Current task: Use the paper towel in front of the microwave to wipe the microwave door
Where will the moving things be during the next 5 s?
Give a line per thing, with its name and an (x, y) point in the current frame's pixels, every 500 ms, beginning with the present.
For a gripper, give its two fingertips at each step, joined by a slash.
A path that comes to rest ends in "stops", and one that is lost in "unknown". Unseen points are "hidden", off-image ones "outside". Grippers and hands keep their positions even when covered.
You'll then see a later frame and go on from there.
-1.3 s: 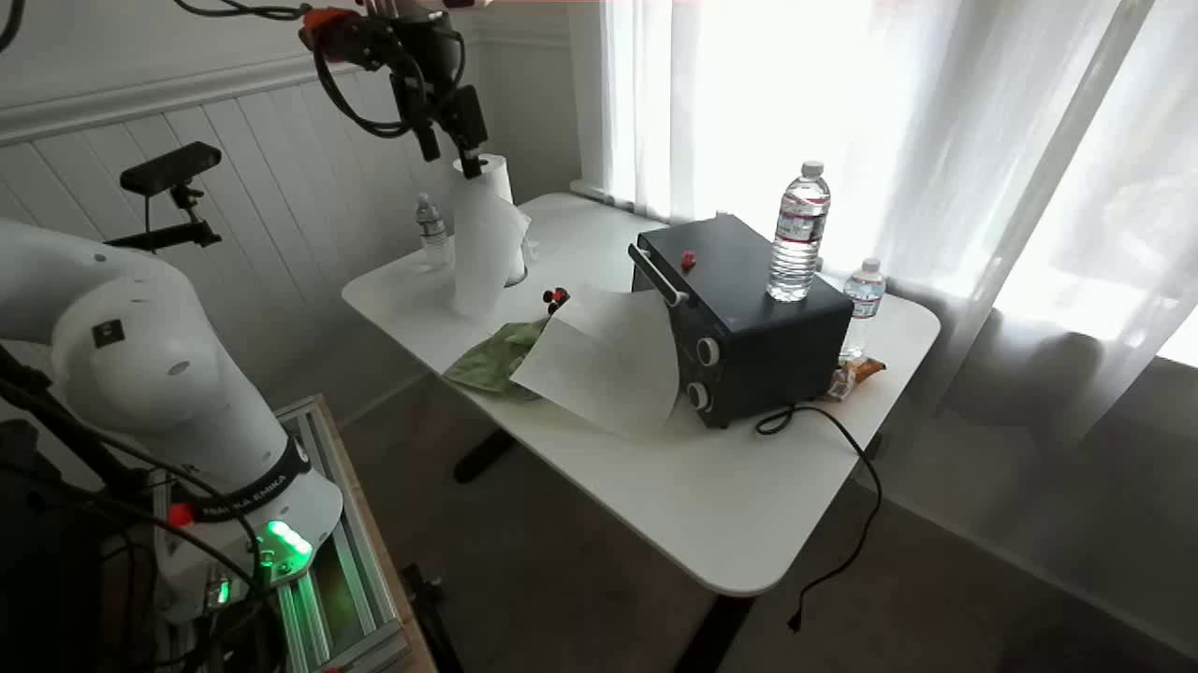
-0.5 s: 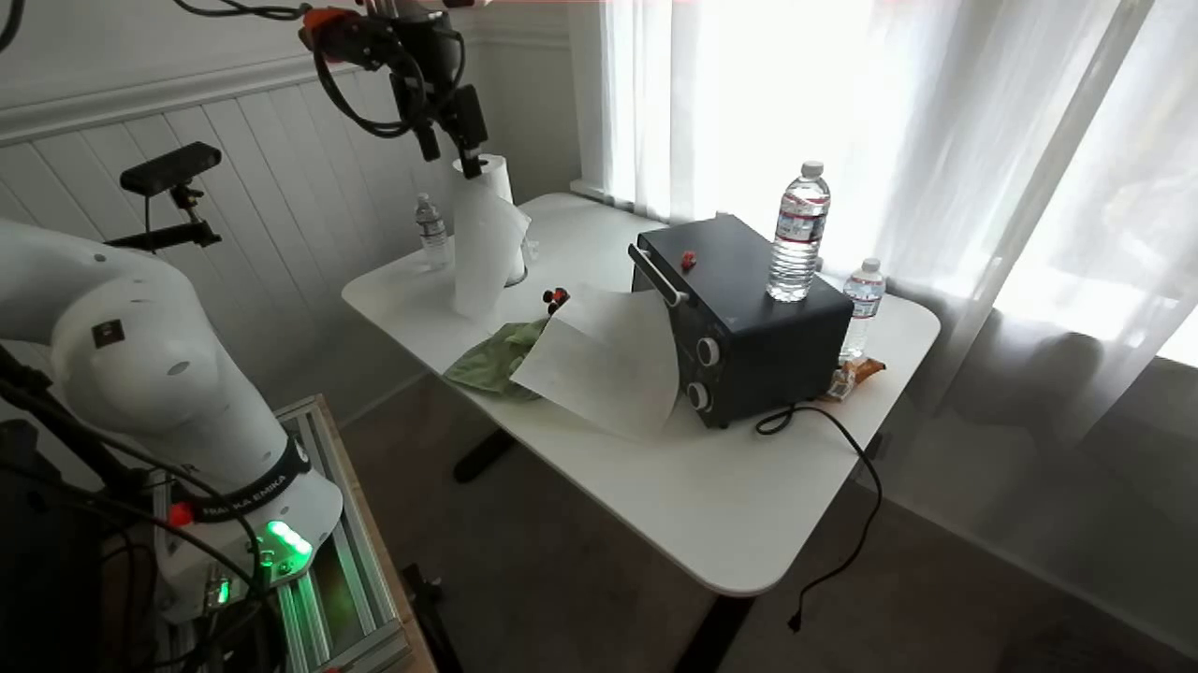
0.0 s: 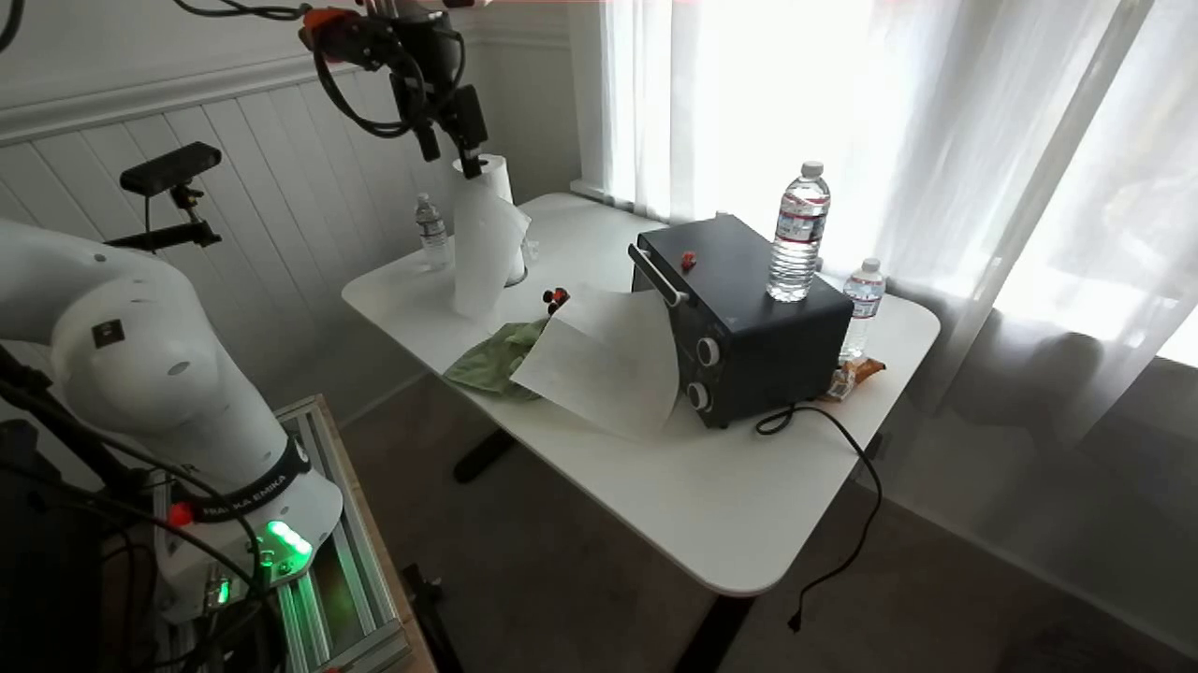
gripper: (474, 176)/(437, 161) (501, 201)/(466, 182) (541, 255)/(520, 224) (548, 303)/(548, 270) (552, 322)/(557, 289) (552, 330)/(560, 296) (571, 350)/(584, 317) (594, 358)/(607, 329) (602, 356)/(608, 344) (607, 343)/(607, 342) (586, 328)/(586, 327)

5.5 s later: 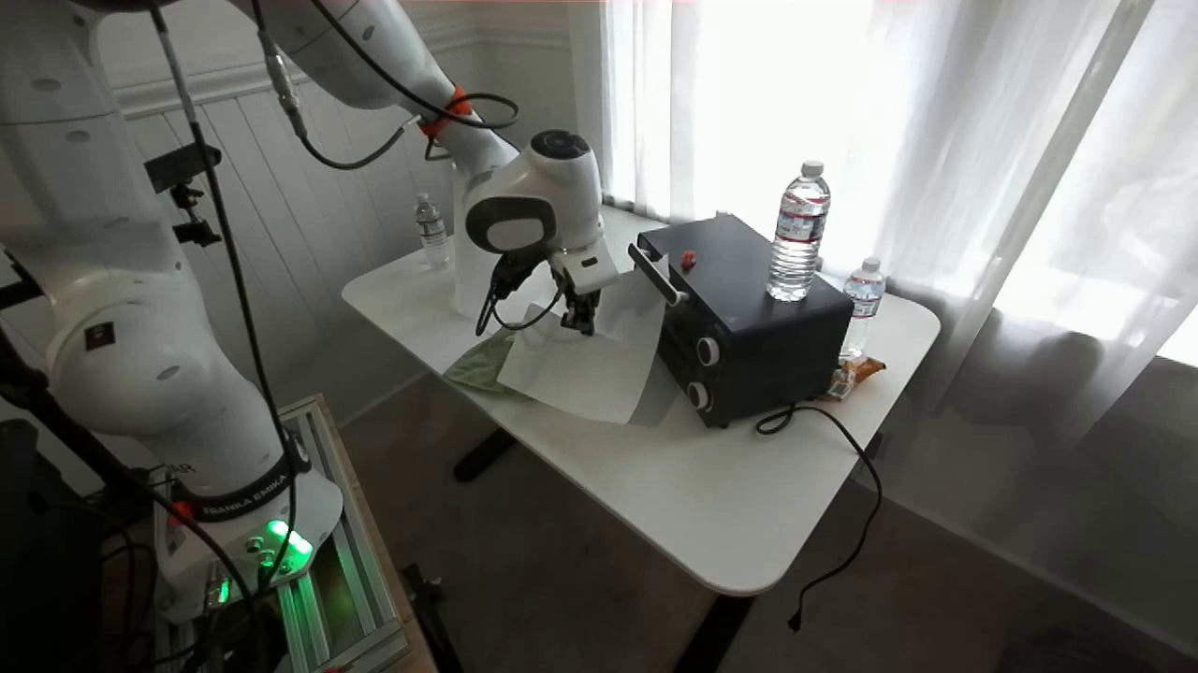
white paper towel sheet: (588, 348) (608, 363) (615, 365) (630, 355) (638, 341) (631, 326) (624, 314) (619, 313) (625, 327) (641, 340) (635, 330)
gripper: (587, 333)/(587, 333) (618, 354)/(618, 353) (618, 353)/(618, 353) (637, 345)/(637, 345) (652, 331)/(652, 330) (659, 326)/(659, 326) (646, 312)/(646, 312) (637, 301)/(637, 301) (655, 324)/(655, 323) (677, 348)/(677, 348) (685, 351)/(685, 351)

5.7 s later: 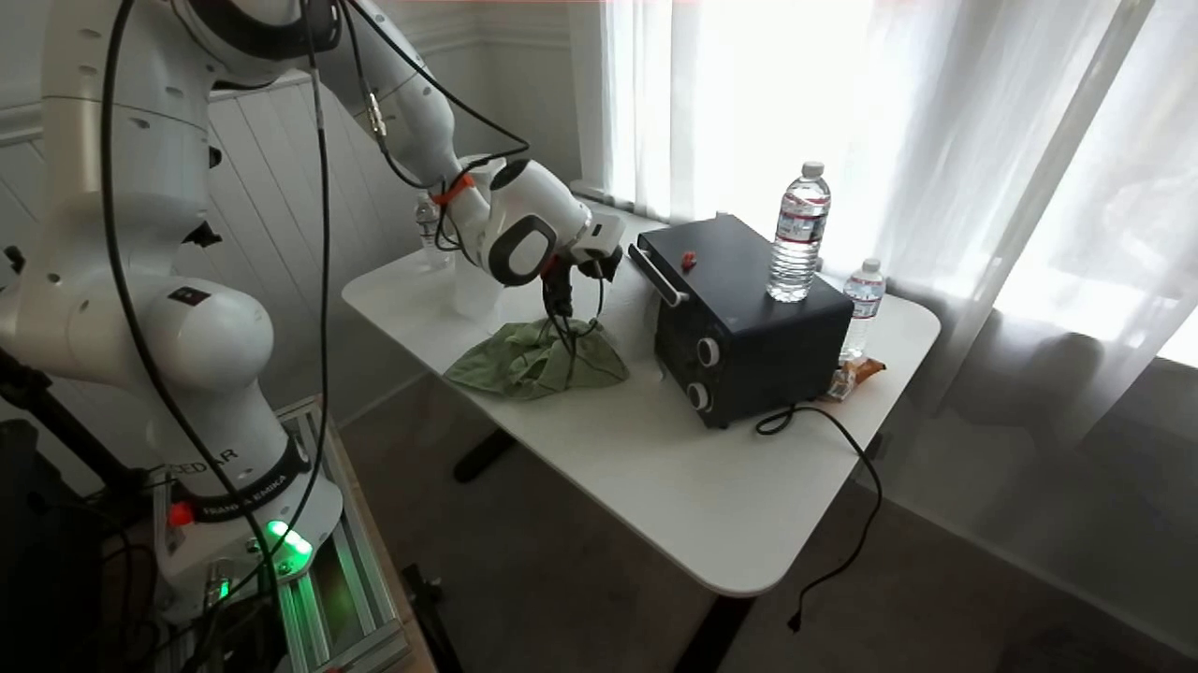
white paper towel sheet: (620, 307) (613, 306) (627, 329) (638, 352) (653, 361) (648, 346) (639, 324) (628, 319) (613, 321) (593, 328) (577, 333)
gripper: (647, 298)/(647, 298) (633, 298)/(633, 298) (648, 329)/(648, 329) (666, 362)/(666, 361) (684, 367)/(684, 367) (671, 338)/(671, 338) (650, 301)/(650, 301) (628, 290)/(628, 290) (615, 300)/(615, 300) (583, 317)/(583, 317) (557, 300)/(557, 300)

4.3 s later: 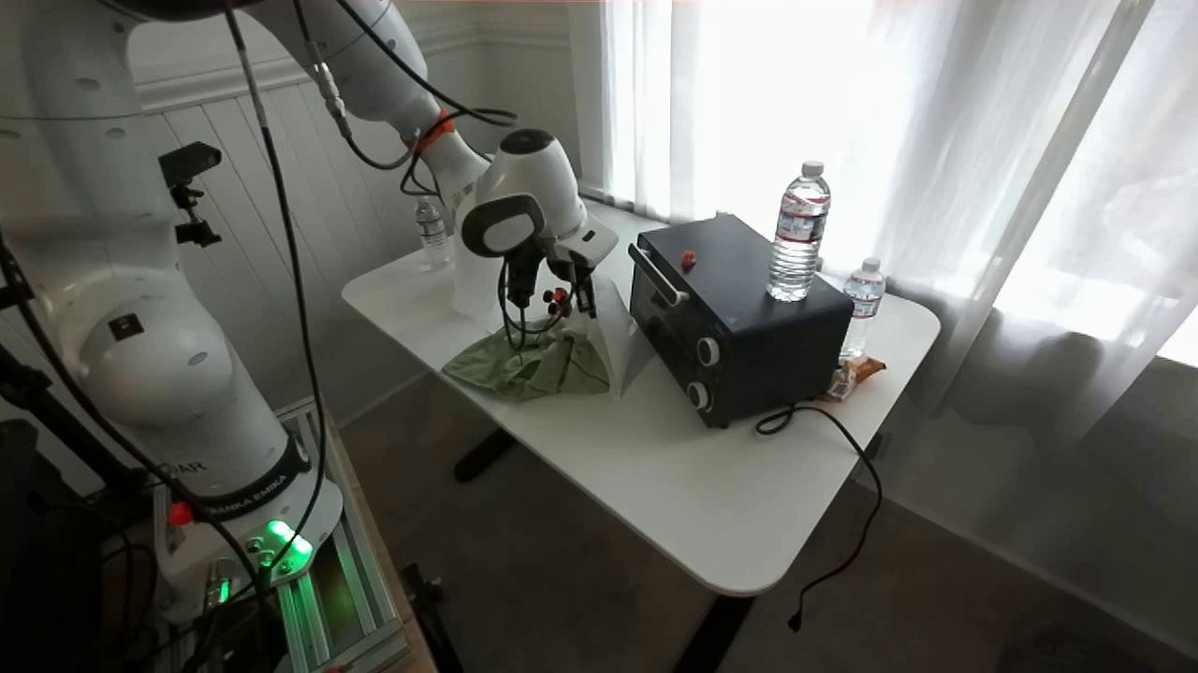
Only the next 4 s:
white paper towel sheet: (599, 327) (580, 331) (575, 339) (571, 348) (569, 355) (578, 353) (581, 362) (582, 372) (582, 372)
gripper: (595, 315)/(595, 315) (563, 309)/(563, 309) (541, 286)/(541, 286) (541, 304)/(541, 304) (571, 329)/(571, 328) (581, 333)/(580, 322) (587, 305)/(580, 278) (577, 274)/(562, 246) (576, 262)/(558, 235)

